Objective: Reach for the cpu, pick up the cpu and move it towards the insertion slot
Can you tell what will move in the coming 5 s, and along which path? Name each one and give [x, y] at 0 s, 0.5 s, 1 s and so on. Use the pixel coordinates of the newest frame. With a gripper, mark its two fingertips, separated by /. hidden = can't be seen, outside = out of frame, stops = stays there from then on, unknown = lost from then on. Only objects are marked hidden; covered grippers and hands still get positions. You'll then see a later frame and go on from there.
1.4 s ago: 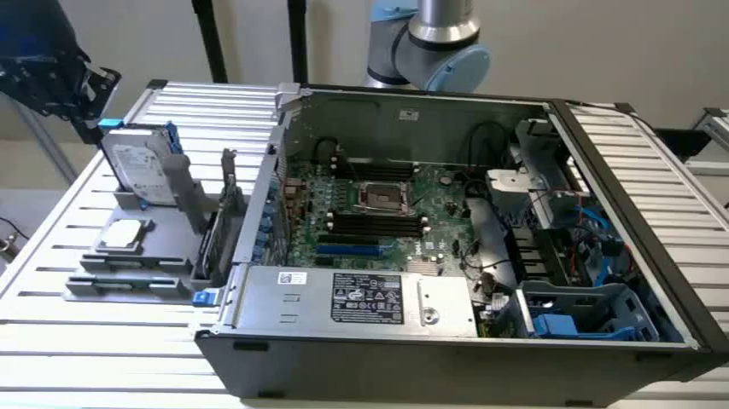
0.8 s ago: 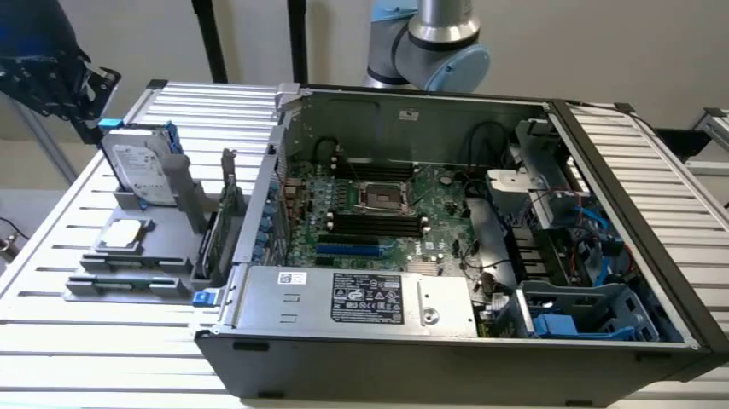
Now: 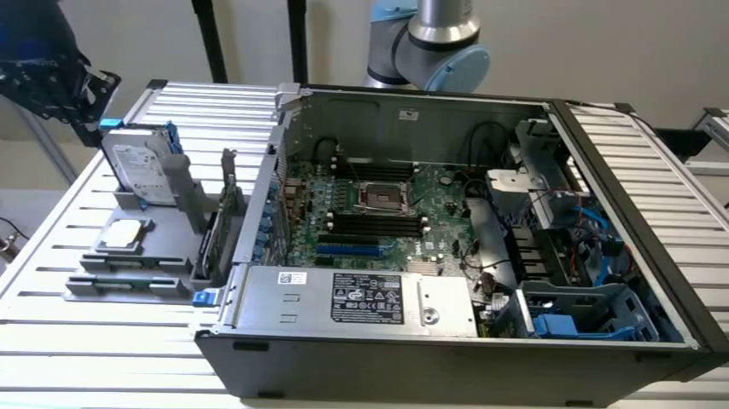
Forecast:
gripper: [95, 144]/[95, 144] [92, 150]/[92, 150] [89, 155]/[88, 155] [95, 157]/[81, 157] [105, 160]/[74, 159] [112, 164]/[72, 164] [114, 170]/[75, 169] [116, 175]/[78, 174] [117, 180]/[79, 179] [117, 186]/[80, 185] [119, 192]/[82, 191]

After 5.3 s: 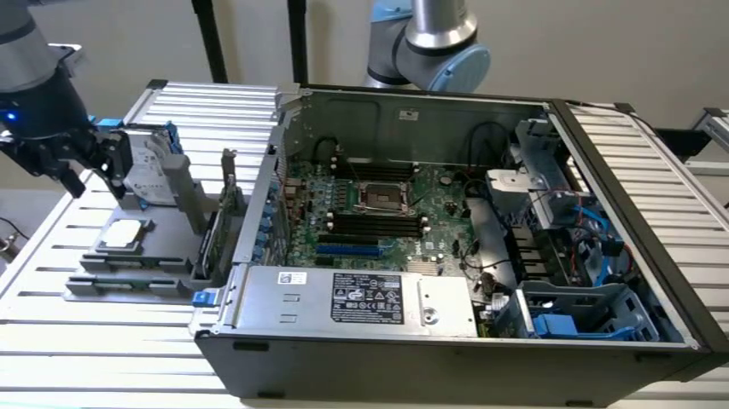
gripper: [120, 196]/[83, 196] [121, 204]/[84, 203] [122, 211]/[85, 210] [124, 216]/[88, 215] [127, 219]/[91, 219] [129, 223]/[94, 222] [132, 227]/[98, 226] [135, 230]/[99, 229] stops

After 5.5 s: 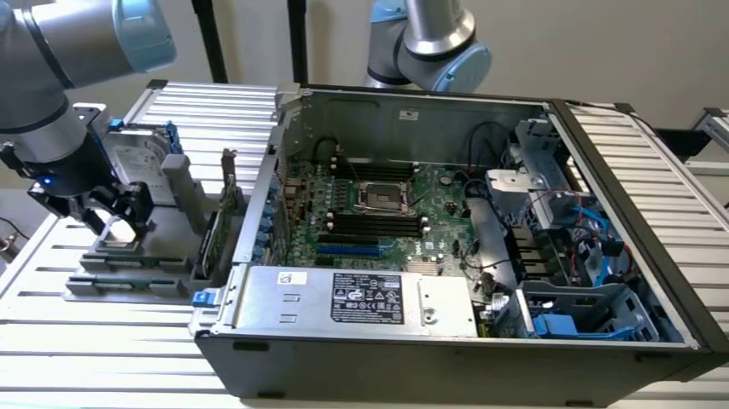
square silver CPU: [121, 233] [121, 233] [121, 233] [121, 233] [121, 233] [121, 233] [120, 231] [117, 228] [112, 218] [106, 209] [101, 200]
gripper: [141, 233]/[103, 231] [141, 234]/[103, 232] [142, 234]/[104, 232] [142, 235]/[104, 233] [142, 235]/[104, 233] [140, 235]/[108, 233] [138, 234]/[109, 233] [136, 231]/[106, 229] [131, 222]/[101, 221] [126, 212]/[95, 210] [121, 201]/[89, 199]

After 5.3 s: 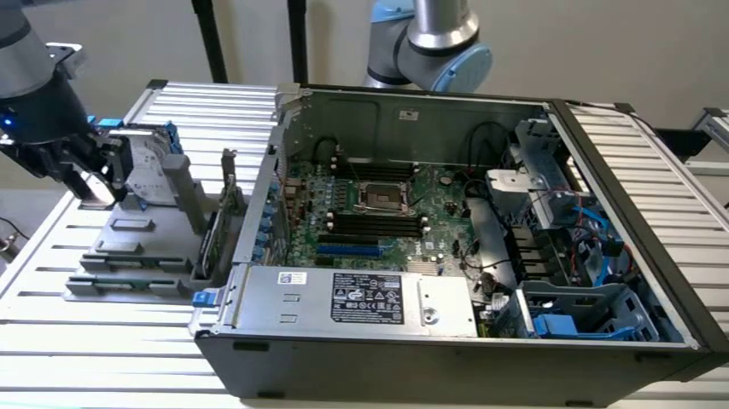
square silver CPU: [98, 194] [100, 181] [103, 167] [108, 155] [122, 145] [136, 135] [156, 132] [177, 130] [198, 129] [215, 128] [236, 129]
gripper: [119, 194]/[86, 193] [117, 182]/[83, 180] [121, 170]/[86, 168] [132, 156]/[96, 154] [145, 143]/[108, 141] [163, 138]/[124, 136] [181, 134]/[142, 132] [200, 133]/[161, 131] [220, 132]/[181, 130] [240, 131]/[201, 129] [260, 132]/[221, 130]

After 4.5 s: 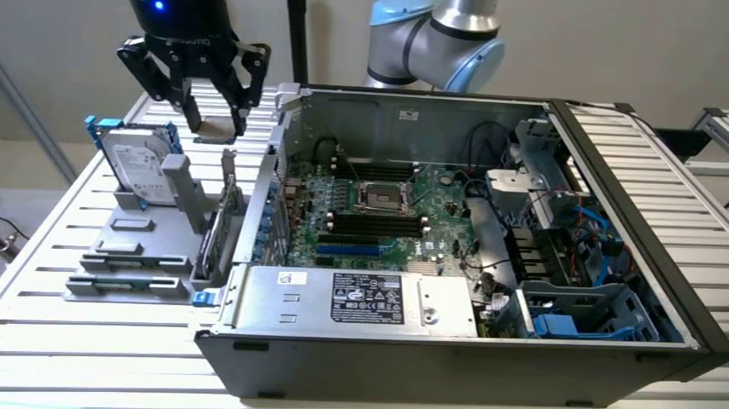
square silver CPU: [215, 128] [236, 129] [256, 129] [278, 130] [300, 130] [320, 130] [335, 128] [351, 127] [367, 125] [380, 124] [385, 123]
gripper: [240, 131]/[201, 129] [260, 132]/[221, 130] [280, 132]/[241, 130] [300, 133]/[261, 131] [320, 134]/[281, 132] [339, 135]/[301, 133] [359, 135]/[321, 133] [376, 134]/[339, 132] [388, 131]/[353, 129] [397, 127]/[362, 125] [404, 123]/[370, 121]

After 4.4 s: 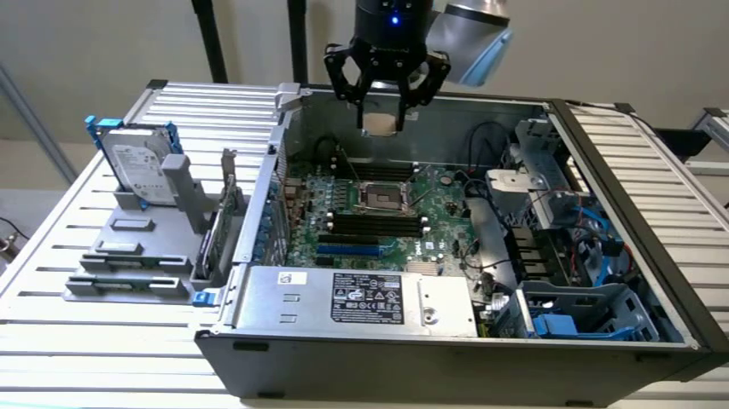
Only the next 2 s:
square silver CPU: [379, 124] [384, 123] [390, 122] [395, 121] [400, 120]
gripper: [396, 128]/[361, 126] [402, 123]/[369, 121] [412, 121]/[379, 119] stops

